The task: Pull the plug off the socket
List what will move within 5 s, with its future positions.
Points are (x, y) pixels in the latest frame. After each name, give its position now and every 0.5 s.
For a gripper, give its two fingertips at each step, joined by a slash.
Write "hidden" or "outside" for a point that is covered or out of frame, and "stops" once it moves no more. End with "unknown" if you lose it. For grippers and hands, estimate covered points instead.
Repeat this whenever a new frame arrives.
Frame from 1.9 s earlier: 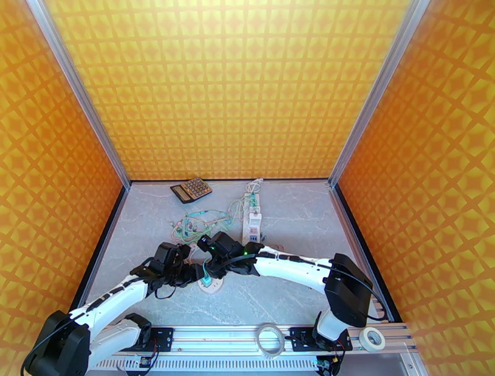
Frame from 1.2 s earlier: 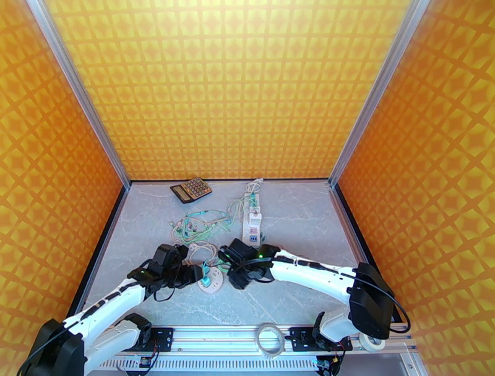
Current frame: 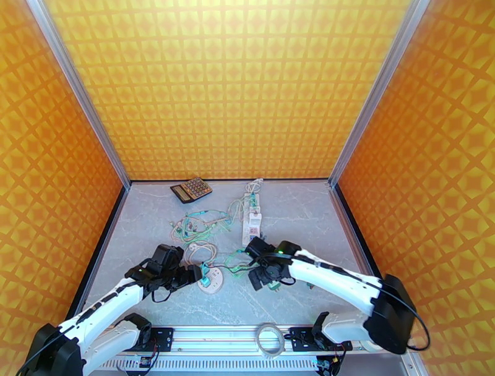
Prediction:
left gripper: (202, 276)/(199, 267) (197, 275)/(194, 265) (198, 272)/(195, 262) (198, 267)/(195, 257) (197, 266)/(194, 256) (197, 266)/(194, 257) (198, 267)/(196, 258) (200, 268)/(198, 259) (202, 268)/(199, 259) stops
right gripper: (258, 290)/(252, 278) (243, 275)/(238, 264) (218, 298)/(213, 288) (207, 298)/(201, 288) (207, 292)/(201, 282) (207, 289)/(203, 278) (208, 288)/(204, 277) (209, 287)/(205, 276) (211, 285)/(207, 275) (213, 284)/(208, 275) (209, 286)/(207, 276)

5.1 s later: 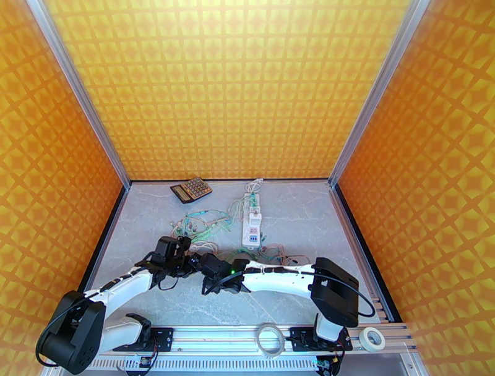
left gripper: (204, 268)/(201, 258) (205, 267)/(203, 258) (206, 268)/(203, 258) (208, 267)/(206, 258) (209, 266)/(206, 257) (209, 266)/(207, 257) (210, 265)/(208, 256) stops
right gripper: (209, 286)/(207, 276) (214, 283)/(209, 274) (211, 285)/(208, 275) (214, 282)/(209, 273) (213, 282)/(209, 272) (215, 281)/(210, 272) stops

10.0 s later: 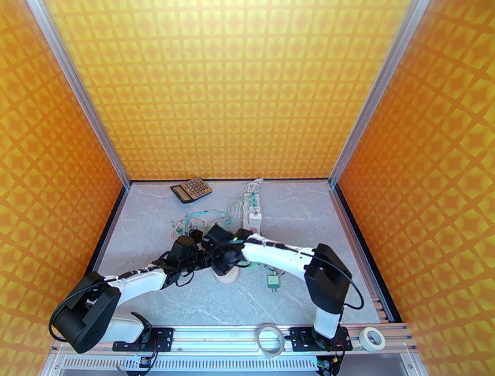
round white power socket: (227, 271) (227, 271) (228, 270) (228, 270) (227, 271) (220, 274) (212, 273) (213, 272) (214, 270) (217, 268) (217, 268)
left gripper: (217, 262)/(215, 253) (218, 262)/(216, 253) (218, 262)/(216, 252) (219, 262)/(217, 252) (218, 262)/(215, 253) (211, 265)/(208, 256) (204, 265)/(200, 256) (204, 265)/(201, 255) (205, 263)/(202, 255) (207, 262)/(204, 252) (208, 262)/(205, 252)
right gripper: (223, 275)/(217, 267) (223, 274)/(218, 266) (224, 273)/(218, 265) (224, 272)/(219, 265) (223, 274)/(218, 266) (217, 279)/(211, 271) (211, 278)/(206, 270) (213, 278)/(207, 269) stops

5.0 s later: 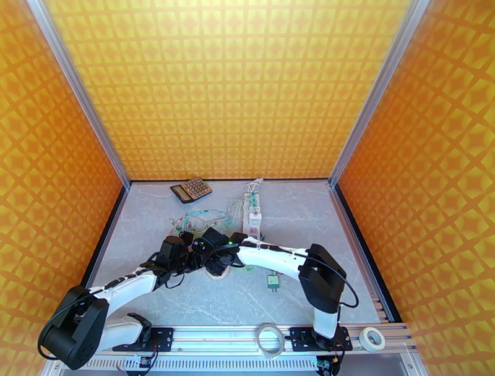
round white power socket: (217, 268) (216, 268) (212, 271) (210, 273) (207, 275) (207, 275) (207, 275) (207, 275) (208, 274) (210, 270) (210, 269)
left gripper: (208, 262)/(205, 252) (207, 262)/(203, 252) (203, 263)/(200, 253) (201, 262)/(197, 253) (199, 261)/(195, 251) (197, 261)/(194, 252) (196, 263)/(193, 254) (203, 271)/(202, 260) stops
right gripper: (215, 275)/(210, 266) (215, 275)/(210, 266) (212, 277)/(206, 268) (213, 277)/(208, 268) (217, 275)/(212, 266) (238, 286)/(235, 276) (244, 286)/(241, 273) (238, 282)/(235, 269) (232, 280)/(228, 267) (225, 276)/(222, 264) (219, 271)/(218, 261)

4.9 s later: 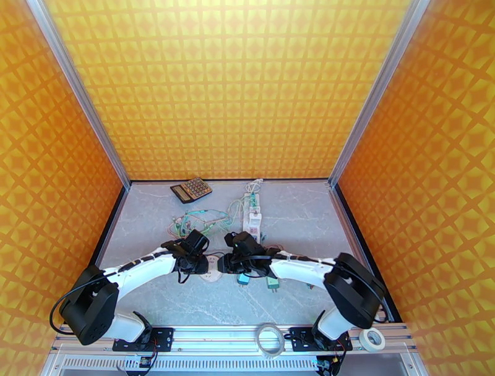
round white power socket: (210, 269) (209, 269) (208, 268) (206, 268) (204, 268) (202, 269) (200, 269) stops
left gripper: (205, 268)/(206, 259) (204, 268)/(205, 259) (203, 267)/(204, 258) (202, 267)/(203, 259) (202, 268)/(203, 259) (198, 268)/(198, 259) (197, 268)/(198, 260) (198, 268)/(199, 259) (197, 267)/(197, 259) (193, 272)/(192, 263) (185, 279)/(185, 271)
right gripper: (220, 272)/(218, 262) (217, 269)/(216, 261) (214, 267)/(214, 260) (212, 267)/(212, 260) (210, 267)/(210, 260) (208, 267)/(208, 260) (207, 267)/(207, 260) (206, 267)/(206, 260) (205, 268)/(204, 260) (205, 266)/(204, 257) (207, 263)/(204, 253)

